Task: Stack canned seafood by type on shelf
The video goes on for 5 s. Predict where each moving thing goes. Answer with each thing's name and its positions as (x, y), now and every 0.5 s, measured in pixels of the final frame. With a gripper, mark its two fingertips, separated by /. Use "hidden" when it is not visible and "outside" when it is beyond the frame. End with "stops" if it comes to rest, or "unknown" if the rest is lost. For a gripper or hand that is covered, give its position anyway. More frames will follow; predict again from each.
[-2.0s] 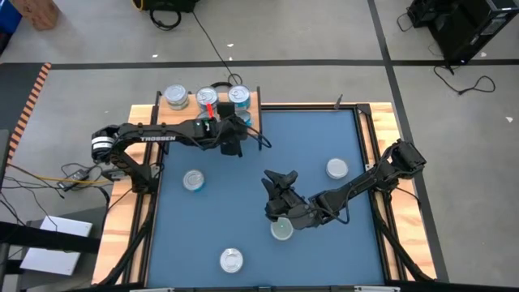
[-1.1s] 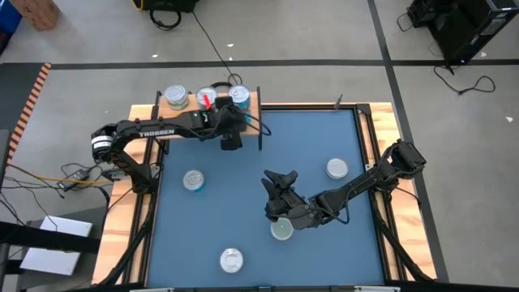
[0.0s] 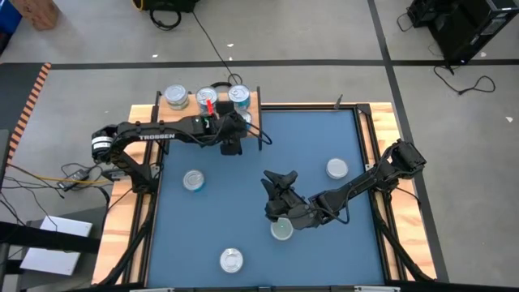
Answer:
robot's left gripper: (236, 116)/(237, 131) (235, 113)/(237, 129) (243, 129)/(244, 141) (252, 153)/(252, 159) (243, 178)/(242, 183) (249, 185)/(248, 190) (257, 203)/(256, 204) (264, 217)/(261, 220) (267, 226)/(262, 229) (275, 230)/(270, 234) (275, 227)/(271, 229)
robot's right gripper: (262, 180)/(265, 172) (262, 180)/(265, 172) (264, 177)/(267, 170) (260, 176)/(261, 175) (268, 180)/(268, 179) (270, 193)/(271, 192) (288, 188)/(288, 186) (293, 184)/(294, 180) (294, 184)/(295, 179) (292, 184)/(293, 179) (289, 185)/(290, 179)

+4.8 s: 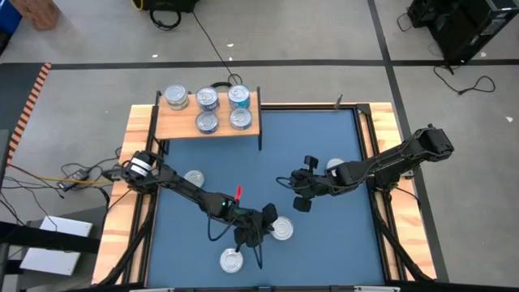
green-label silver can: (281, 228) (283, 228) (285, 228) (285, 228) (286, 227) (287, 223) (286, 217) (284, 212) (284, 211) stops
robot's left gripper: (274, 229)/(270, 232) (274, 227)/(271, 229) (275, 228)/(273, 229) (278, 230)/(274, 232) (278, 229)/(274, 230) (278, 226)/(278, 226) (279, 220)/(279, 220) (274, 214)/(274, 214) (270, 218)/(267, 221) (266, 216)/(263, 220) (270, 211)/(268, 215)
robot's right gripper: (289, 185)/(290, 179) (288, 185)/(289, 179) (287, 185)/(288, 179) (287, 185)/(288, 179) (286, 185)/(287, 179) (286, 186)/(287, 181) (289, 201)/(289, 194) (294, 217)/(294, 204) (290, 231)/(288, 219) (289, 225)/(287, 219) (286, 218)/(286, 218)

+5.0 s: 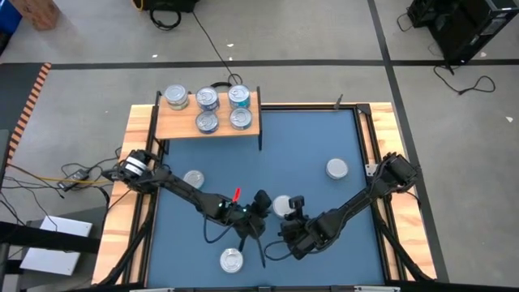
green-label silver can: (283, 207) (281, 208) (278, 209) (277, 209) (274, 202) (266, 191) (234, 164) (204, 150) (187, 134) (180, 125) hidden
robot's left gripper: (270, 211)/(268, 215) (272, 212)/(268, 219) (276, 205)/(271, 214) (276, 205)/(272, 212) (273, 201)/(271, 206) (264, 191)/(261, 195) (232, 165)/(232, 171) (196, 149)/(198, 157) (182, 134)/(185, 141) (174, 124)/(177, 132) (174, 119)/(176, 126)
robot's right gripper: (286, 218)/(286, 218) (282, 216)/(282, 216) (281, 216)/(281, 216) (279, 216)/(279, 216) (277, 216)/(278, 214) stops

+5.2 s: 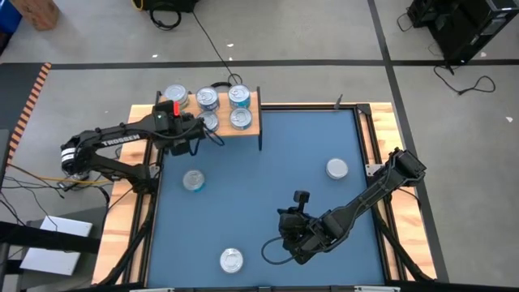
teal-label silver can: (194, 181) (194, 181) (194, 181) (194, 181) (194, 181) (194, 181) (194, 181) (196, 182) (209, 189) (222, 195) (222, 199)
robot's left gripper: (174, 119)/(176, 126) (174, 118)/(178, 129) (174, 117)/(178, 130) (181, 122)/(184, 132) (199, 151)/(200, 152) (198, 189)/(198, 189) (191, 183)/(192, 183) (194, 184)/(194, 184) (210, 193)/(210, 193) (227, 201)/(227, 201) (215, 196)/(215, 196)
robot's right gripper: (279, 211)/(279, 211) (279, 211)/(279, 211) (279, 211)/(279, 211) (276, 217)/(277, 216) (263, 220)/(263, 220) (256, 222)/(256, 221) (254, 215)/(254, 215) (254, 216)/(254, 215) (258, 222)/(258, 221) (261, 224)/(261, 224) (264, 223)/(264, 222)

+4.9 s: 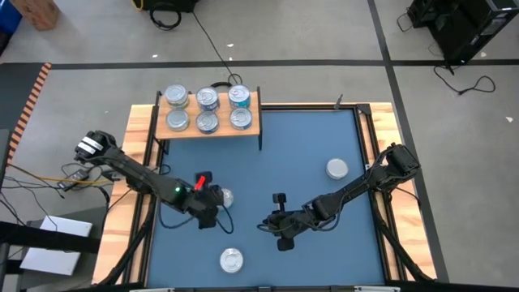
teal-label silver can: (222, 199) (222, 199) (223, 199) (225, 199) (225, 199) (225, 199) (225, 199) (225, 199) (234, 199) stops
robot's left gripper: (220, 198)/(220, 198) (201, 196)/(201, 196) (213, 203)/(213, 205) (211, 199)/(211, 206) (205, 208)/(204, 214) (204, 211)/(203, 217) (203, 213)/(202, 220) (208, 203)/(207, 209) (224, 203)/(224, 204) (233, 205)/(232, 208) (233, 205)/(232, 210)

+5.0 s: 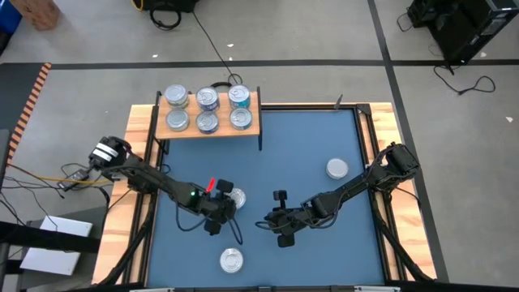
teal-label silver can: (235, 199) (236, 199) (244, 200) (249, 205) (256, 208) (260, 206) (261, 206) (261, 206) (260, 207) (257, 203) (253, 198)
robot's left gripper: (233, 205)/(232, 210) (233, 207)/(233, 208) (244, 209)/(244, 209) (251, 211)/(251, 212) (257, 215)/(257, 215) (262, 211)/(262, 211) (262, 212)/(262, 212) (262, 212)/(261, 219) (262, 214)/(261, 222) (252, 208)/(251, 217) (232, 181)/(232, 188)
robot's right gripper: (265, 219)/(265, 219) (265, 219)/(265, 219) (265, 218)/(265, 215) (270, 214)/(270, 205) (268, 213)/(267, 204) (267, 213)/(265, 203) (266, 211)/(265, 205) (265, 212)/(264, 205) (265, 211)/(264, 205) (264, 210)/(263, 203) (252, 195)/(252, 189)

